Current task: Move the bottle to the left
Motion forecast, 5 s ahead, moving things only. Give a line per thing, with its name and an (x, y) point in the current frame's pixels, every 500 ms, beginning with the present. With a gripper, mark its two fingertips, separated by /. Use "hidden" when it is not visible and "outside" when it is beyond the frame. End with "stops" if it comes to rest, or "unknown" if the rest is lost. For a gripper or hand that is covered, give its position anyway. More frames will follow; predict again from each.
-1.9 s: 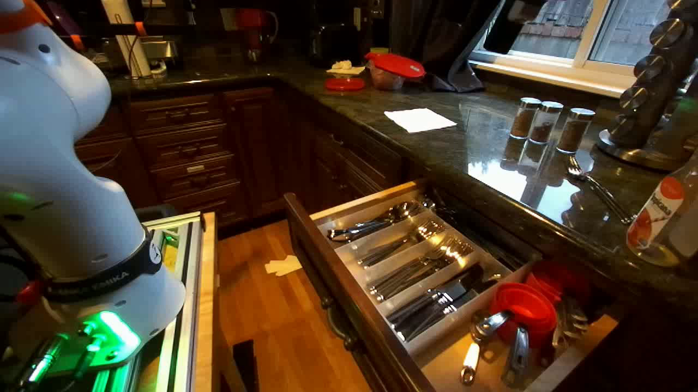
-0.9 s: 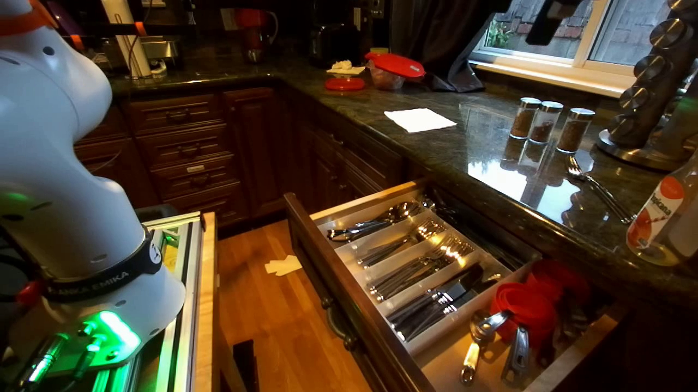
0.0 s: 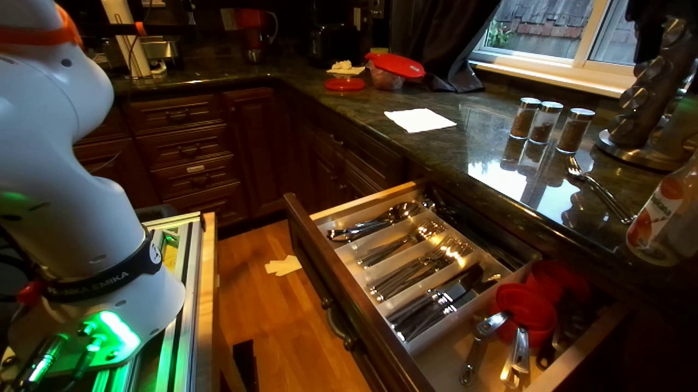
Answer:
clear Tropicana bottle with orange cap: (678, 201) (682, 202) (683, 202) (684, 201) (679, 193) (616, 155) (518, 125) (474, 117) (430, 109) (391, 74) (363, 57)
gripper: outside/(649, 62) outside/(693, 94) outside outside outside outside/(654, 88) (546, 69)/(510, 66) (456, 66)/(429, 63) (460, 66)/(432, 64) (406, 37)/(383, 39) (373, 26)/(353, 29)

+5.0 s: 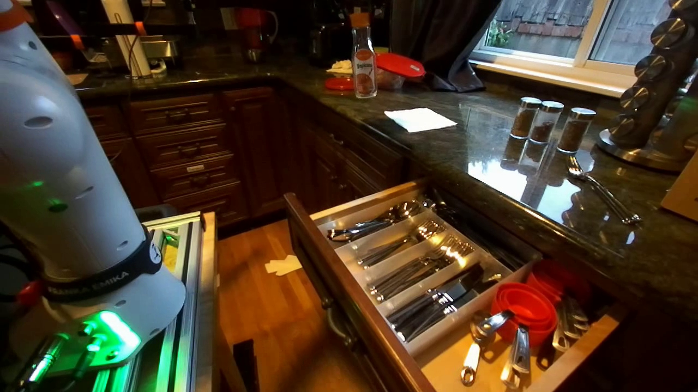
clear Tropicana bottle with orange cap: (363, 57) (358, 53) (352, 49) (340, 58) (339, 65) (344, 69) (349, 72) (355, 74) (362, 77) stops
gripper: (373, 26)/(353, 29) (371, 24)/(351, 27) (360, 20)/(342, 21) (349, 31)/(335, 30) (345, 43)/(333, 41) (350, 43)/(340, 43) (345, 48)/(342, 51) (351, 49)/(352, 52) (356, 52)/(362, 56) (359, 42)/(370, 47) (366, 13)/(369, 18)

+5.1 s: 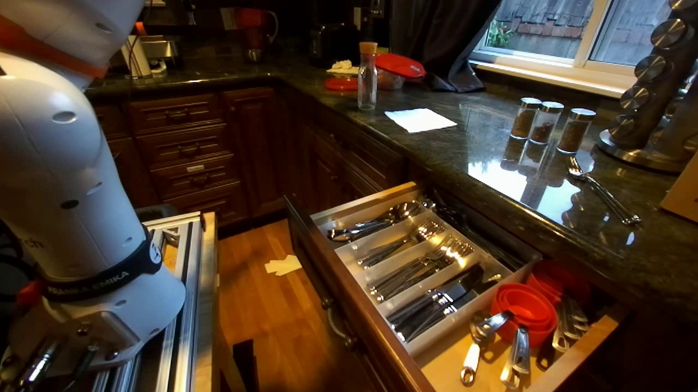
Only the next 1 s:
gripper: (369, 1)/(369, 6) outside outside

